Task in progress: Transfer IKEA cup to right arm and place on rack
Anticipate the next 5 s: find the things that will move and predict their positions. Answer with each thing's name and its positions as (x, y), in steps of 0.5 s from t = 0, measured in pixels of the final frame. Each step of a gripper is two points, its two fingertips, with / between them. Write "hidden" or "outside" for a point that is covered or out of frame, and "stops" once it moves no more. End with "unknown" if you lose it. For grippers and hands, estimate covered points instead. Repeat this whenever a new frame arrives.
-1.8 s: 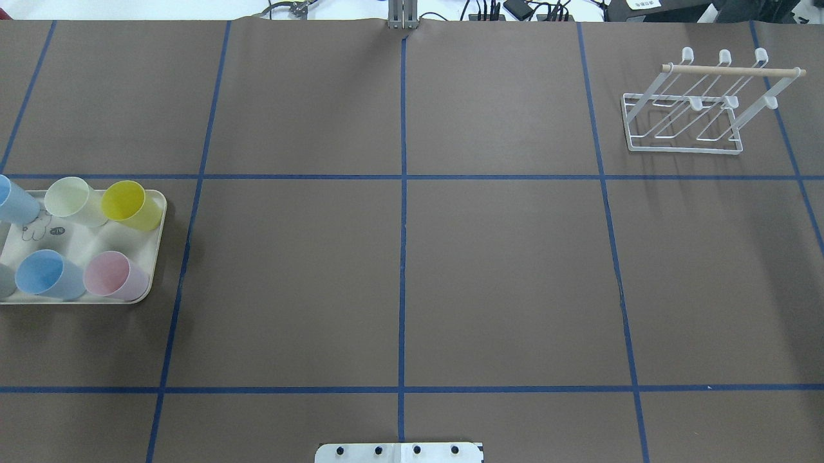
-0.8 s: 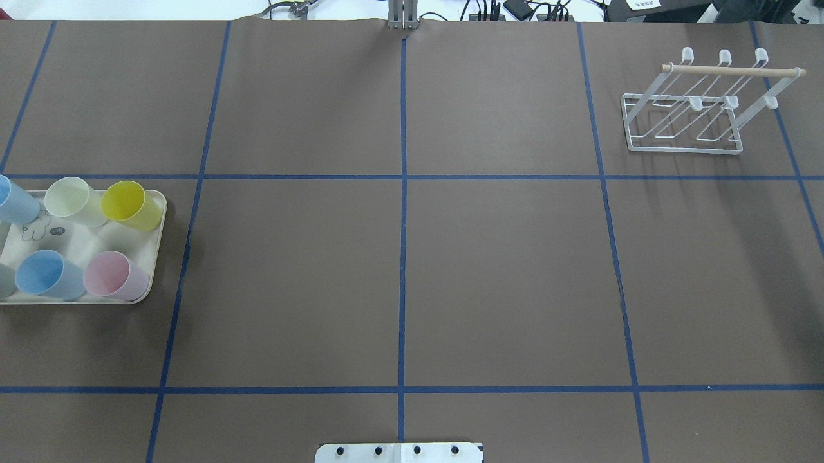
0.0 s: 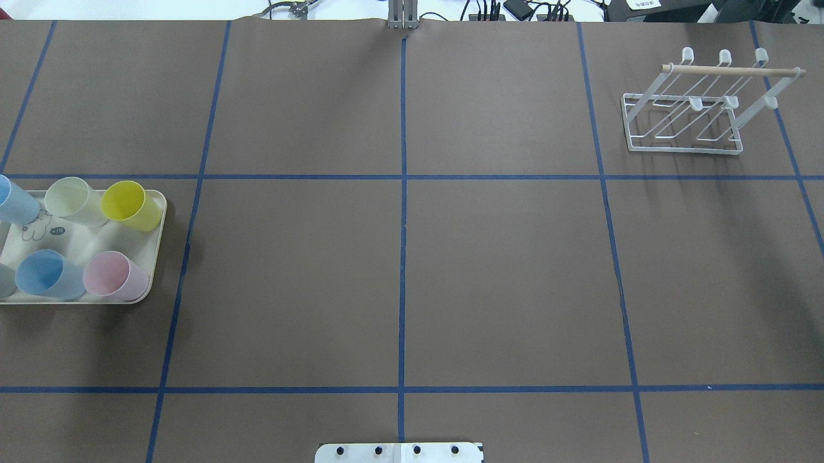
robot's right gripper: outside outside outside outside outside outside outside outside (813, 53)/outside (739, 9)/(786, 25) outside/(670, 22)

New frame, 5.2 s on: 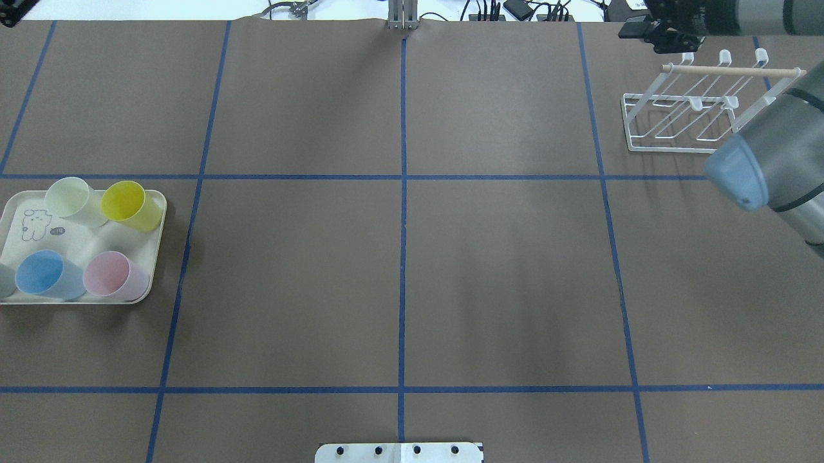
light blue cup: hidden hidden (296, 1) (333, 2) (367, 10) (379, 15) (387, 22) (395, 31) (403, 40) (409, 45) (416, 40)
robot's left gripper: outside outside (293, 14)/(293, 12) (340, 17)/(339, 15) (368, 36)/(368, 34) (381, 44)/(381, 42) (392, 56)/(392, 54) (407, 72)/(406, 70) (410, 77)/(410, 75) (414, 84)/(412, 79) (418, 114)/(392, 46)
robot's right gripper: outside/(621, 30) outside/(538, 39) outside/(471, 42) outside/(434, 46) outside/(427, 56) outside/(425, 60) outside/(424, 61) outside/(420, 62) (406, 1)/(420, 63) (404, 8)/(414, 55) (413, 0)/(422, 47)

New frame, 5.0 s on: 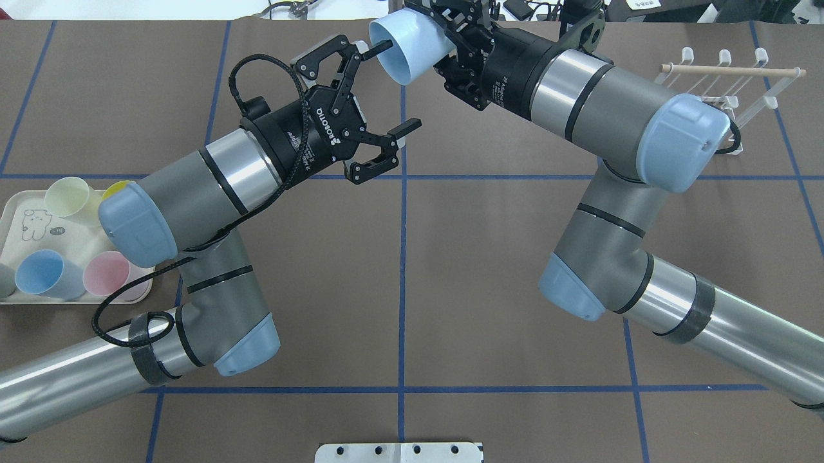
light blue cup: (412, 44) (457, 6) hidden hidden (816, 35) (810, 62) (806, 79) (803, 84) (801, 83) stops
robot's left gripper: (418, 113)/(394, 48) (413, 112)/(385, 38) (408, 110)/(389, 39) (400, 108)/(398, 48) (390, 106)/(410, 62) (386, 110)/(410, 68) (382, 117)/(405, 77) (382, 120)/(405, 79) (382, 122)/(405, 81) (379, 126)/(402, 86) (379, 128)/(402, 89)
robot's right gripper: (411, 2)/(421, 48) outside outside outside (817, 2)/outside (809, 47)/outside (782, 73)/outside (783, 75)/outside (779, 70)/(823, 64) stops

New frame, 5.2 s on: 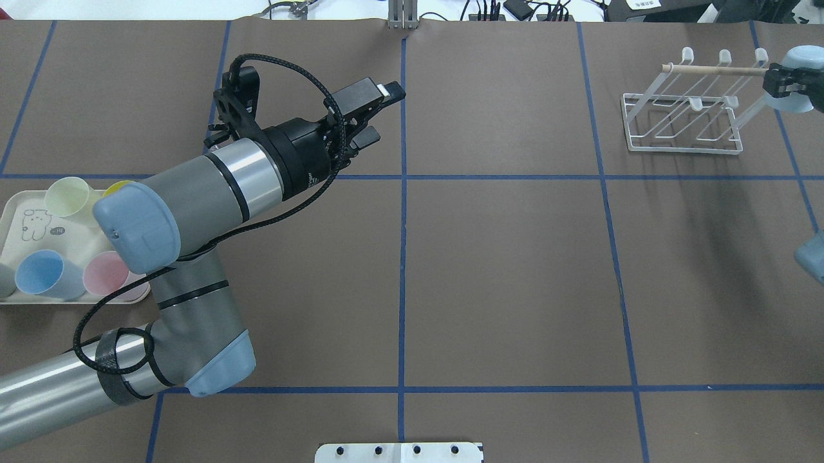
light blue cup: (797, 80) (792, 85) (791, 88) (791, 90) (772, 105) (754, 120) (754, 119) (754, 118) (754, 118) (754, 118) hidden
robot's left gripper: (378, 129)/(400, 91) (377, 130)/(400, 91) (379, 135)/(402, 97) (381, 138)/(404, 100) (381, 138)/(404, 100) (363, 143)/(384, 105) (306, 149)/(337, 118) (227, 139)/(270, 129) (131, 122)/(183, 133) (68, 134)/(115, 158) (28, 148)/(68, 175)
robot's right gripper: (773, 69)/(817, 64) (768, 74)/(811, 69) (765, 78)/(807, 73) (766, 80)/(808, 74) (758, 80)/(816, 73) (750, 78)/(805, 73) (735, 81)/(784, 84) (683, 43)/(716, 69) (617, 14)/(643, 55) (549, 11)/(578, 52) (502, 31)/(534, 69)

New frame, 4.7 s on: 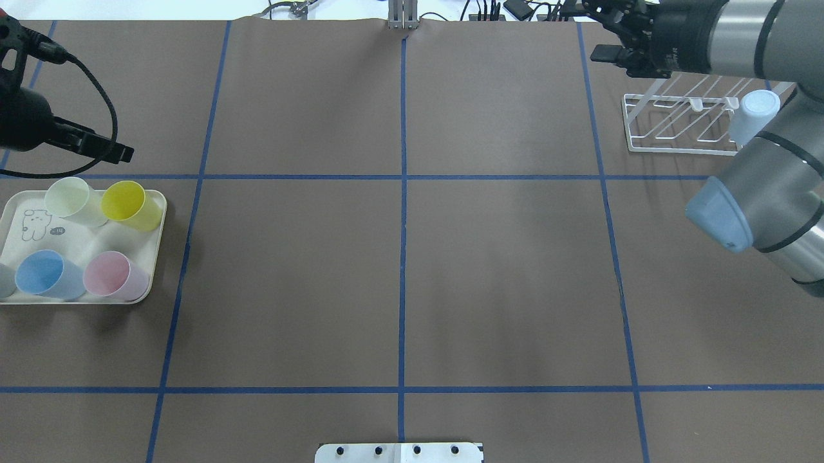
cream white cup: (76, 202) (76, 202) (76, 202) (76, 202) (76, 202) (76, 202) (76, 202) (75, 195) (55, 152) (47, 81) (102, 23)
robot's left gripper: (48, 137)/(92, 163) (22, 152)/(60, 179) (17, 156)/(54, 182) (17, 161)/(55, 186) (20, 165)/(57, 189) (39, 183)/(72, 206) (47, 189)/(73, 207) (68, 195)/(69, 195) (37, 152)/(38, 153) (19, 78)/(20, 78) (77, 26)/(78, 25)
robot's right gripper: (531, 15)/(561, 55) (491, 39)/(523, 75) (482, 42)/(515, 77) (484, 43)/(517, 79) (487, 44)/(519, 79) (489, 44)/(521, 80) stops

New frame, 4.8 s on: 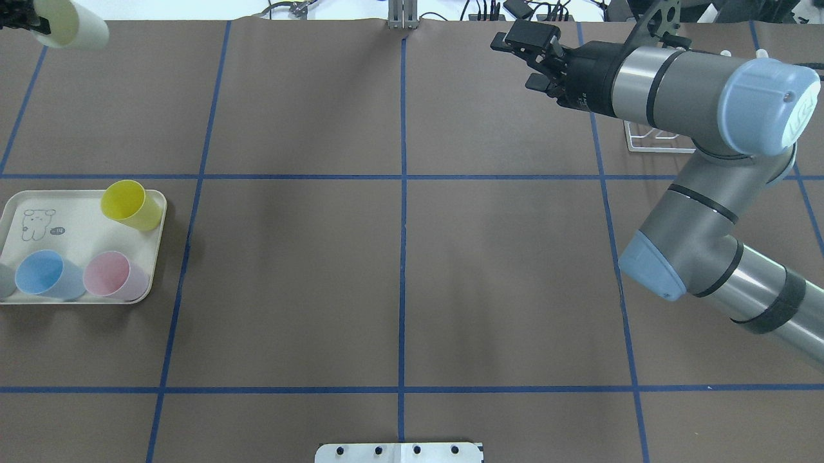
cream white cup: (70, 23) (157, 23) (227, 33) (260, 37) (286, 31) (313, 36) (343, 53) (365, 68) (371, 77) (366, 79) (369, 70)
robot's left gripper: (45, 31)/(46, 31) (140, 37)/(141, 36) (225, 59)/(225, 58) (262, 68)/(261, 66) (286, 61)/(285, 59) (319, 68)/(319, 66) (349, 88)/(348, 86) (369, 100)/(368, 98) (383, 110)/(382, 108) (389, 128)/(376, 98) (388, 147)/(358, 80)
robot's right gripper: (495, 44)/(527, 80) (488, 29)/(514, 76) (445, 21)/(470, 76) (394, 19)/(420, 79) (368, 30)/(394, 90) (367, 34)/(393, 93) (367, 34)/(393, 93) (368, 33)/(393, 92) (368, 33)/(392, 91) (371, 37)/(388, 80) (381, 25)/(397, 68)

